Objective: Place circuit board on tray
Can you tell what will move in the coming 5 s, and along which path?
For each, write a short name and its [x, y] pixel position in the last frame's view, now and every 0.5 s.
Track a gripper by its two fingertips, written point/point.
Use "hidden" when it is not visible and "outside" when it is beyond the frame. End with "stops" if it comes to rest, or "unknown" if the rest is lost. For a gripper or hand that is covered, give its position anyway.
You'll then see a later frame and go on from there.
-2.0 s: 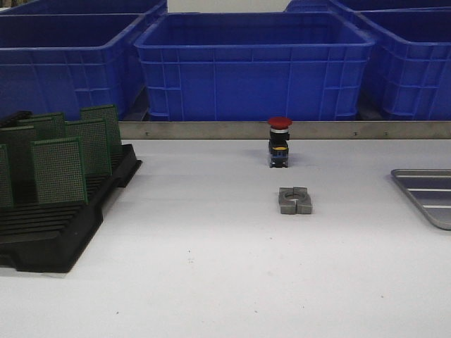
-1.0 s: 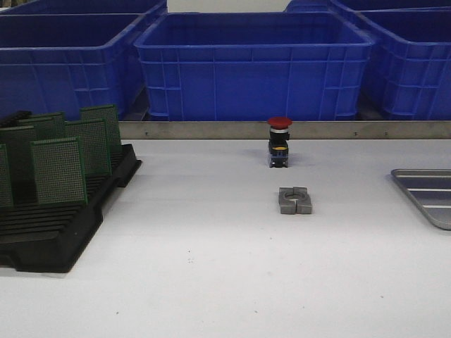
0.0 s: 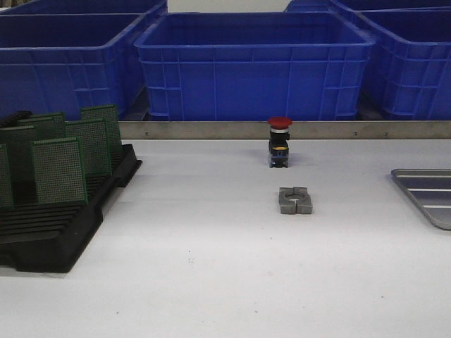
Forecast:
green perforated circuit board: [58, 171] [58, 171] [58, 171] [58, 171] [58, 171] [58, 171] [58, 171] [59, 166] [80, 128] [153, 57] [257, 43]
robot's left gripper: outside outside outside [10, 77]/outside [43, 119]/[28, 145] [62, 148]/[50, 173] [65, 175]/[54, 197] [54, 190]/[53, 192] [72, 141]/[71, 142] [149, 60]/[149, 60] [275, 65]/[275, 65]

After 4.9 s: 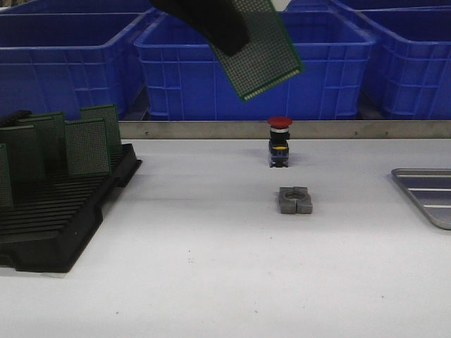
green perforated circuit board: [254, 42] [267, 49] [279, 56] [281, 57] [281, 57] [281, 57] [281, 57] [281, 57] [281, 57] [288, 57] [404, 75]
robot's left gripper: [259, 56]/[259, 57] [292, 73]/[292, 73] [293, 72]/[293, 73] [293, 72]/[293, 73] [293, 72]/[293, 73] [293, 72]/[293, 73] [293, 72]/[293, 73] [293, 72]/[293, 73] [293, 74]/[293, 75] [293, 65]/[294, 82] [293, 63]/[296, 81]
robot's right gripper: outside outside outside outside outside outside [333, 60]/[353, 55] [278, 88]/[293, 81] [278, 89]/[279, 89] [283, 86]/[283, 86] [414, 105]/[414, 105]

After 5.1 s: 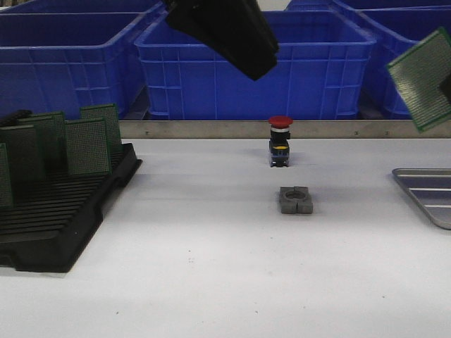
green perforated circuit board: [431, 80] [450, 139] [450, 172] [450, 191] [450, 202] stops
robot's left gripper: [293, 63]/[295, 81] [293, 64]/[295, 82] [293, 64]/[295, 82] [293, 64]/[295, 82] [293, 64]/[295, 82] [253, 42]/[251, 61] [108, 44]/[102, 63] [81, 89]/[74, 109] [87, 105]/[80, 127] [85, 115]/[79, 137] [90, 140]/[84, 161]
robot's right gripper: [446, 103]/[446, 103] outside outside outside outside outside stops

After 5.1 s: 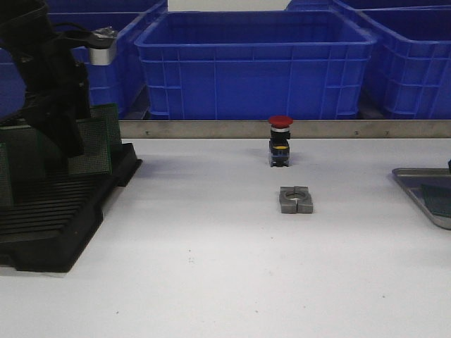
green perforated circuit board: [88, 148] [86, 148] [85, 146] [110, 98] [177, 19] [245, 22] [276, 22] stops
robot's left gripper: [90, 140]/[84, 161] [87, 150]/[83, 162] [82, 156]/[82, 157] [107, 109]/[107, 110] [176, 27]/[176, 27] [277, 33]/[278, 33] [285, 31]/[286, 31] stops
robot's right gripper: outside outside outside outside outside outside [388, 118]/[406, 143] [355, 46]/[364, 56] [311, 38]/[317, 38] [276, 42]/[281, 42] [268, 38]/[278, 38]

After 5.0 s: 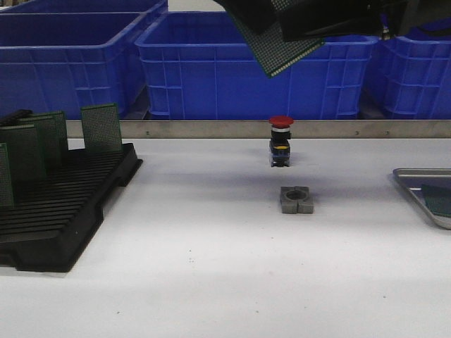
green perforated circuit board: [276, 22] [276, 22] [273, 25] [278, 23] [293, 46] [361, 84] [428, 122] [450, 163] [448, 179] [438, 199] [438, 199]
robot's left gripper: [286, 31]/[286, 31] [286, 31]/[286, 31] [285, 32]/[286, 33] [283, 23]/[293, 36] [284, 22]/[295, 35] [284, 23]/[295, 35] [285, 22]/[296, 35] stops
robot's right gripper: [268, 38]/[278, 38] [272, 38]/[276, 38] [274, 42]/[275, 41] [278, 42]/[278, 42] [292, 60]/[292, 60] [385, 64]/[386, 64] outside outside outside outside outside

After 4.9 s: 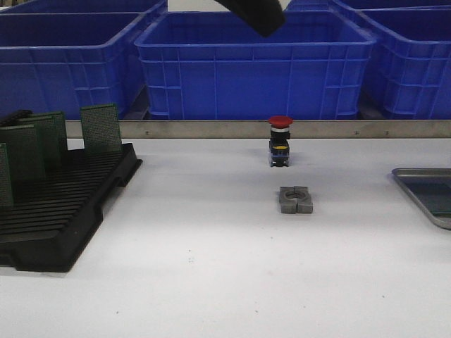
robot's left gripper: [286, 21]/[298, 33] [279, 5]/[295, 13] outside outside outside outside stops
robot's right gripper: outside [429, 122]/outside [401, 18]/[427, 30] outside outside outside stops

